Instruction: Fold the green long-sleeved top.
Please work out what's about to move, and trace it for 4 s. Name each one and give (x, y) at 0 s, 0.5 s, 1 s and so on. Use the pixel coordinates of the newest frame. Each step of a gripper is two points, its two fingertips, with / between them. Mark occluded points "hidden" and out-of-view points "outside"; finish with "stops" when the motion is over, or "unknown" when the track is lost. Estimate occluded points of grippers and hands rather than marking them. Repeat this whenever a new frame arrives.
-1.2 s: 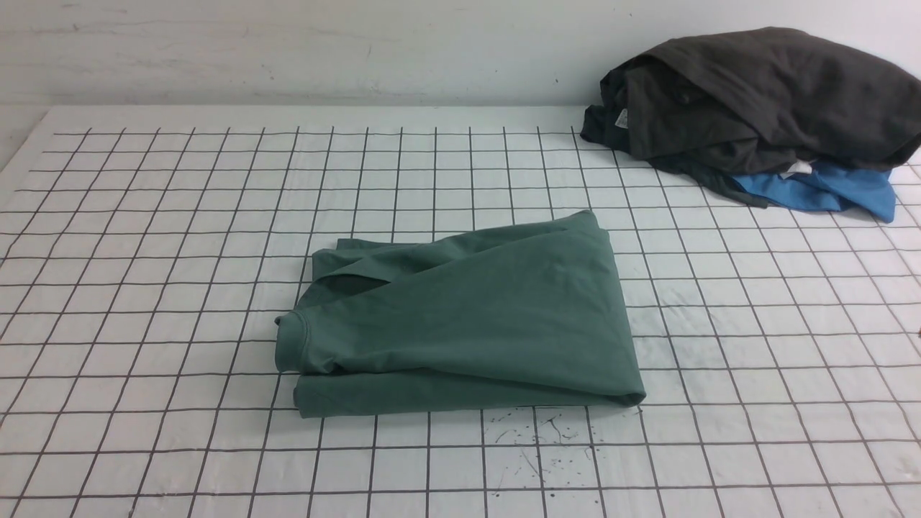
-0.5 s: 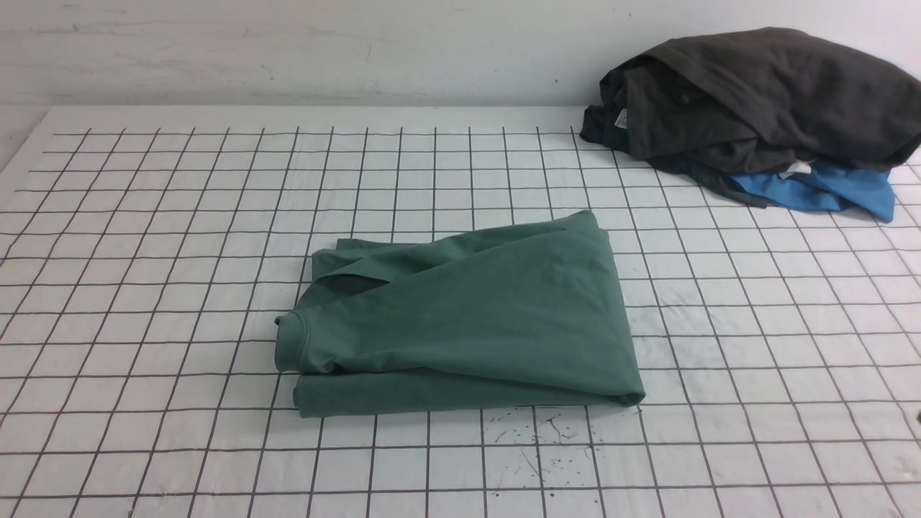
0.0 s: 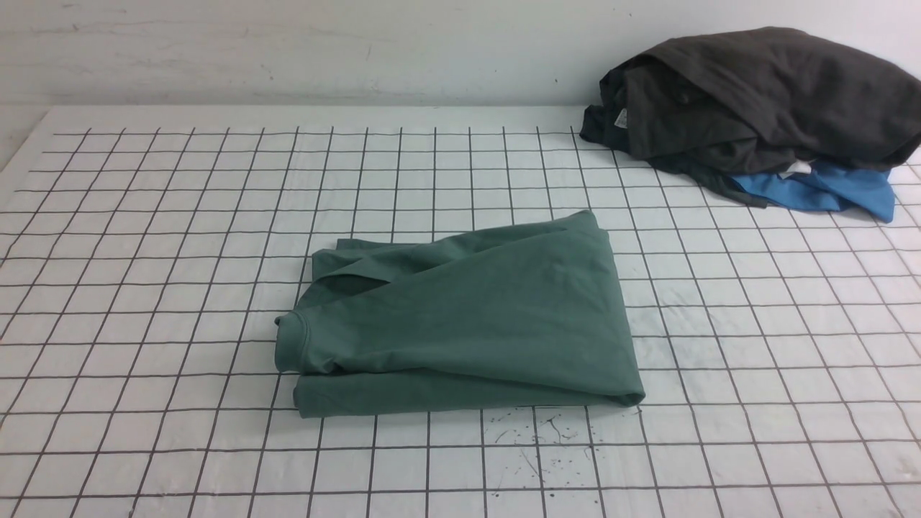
robot's left gripper: outside outside outside outside outside (12, 513)/(12, 513) stops

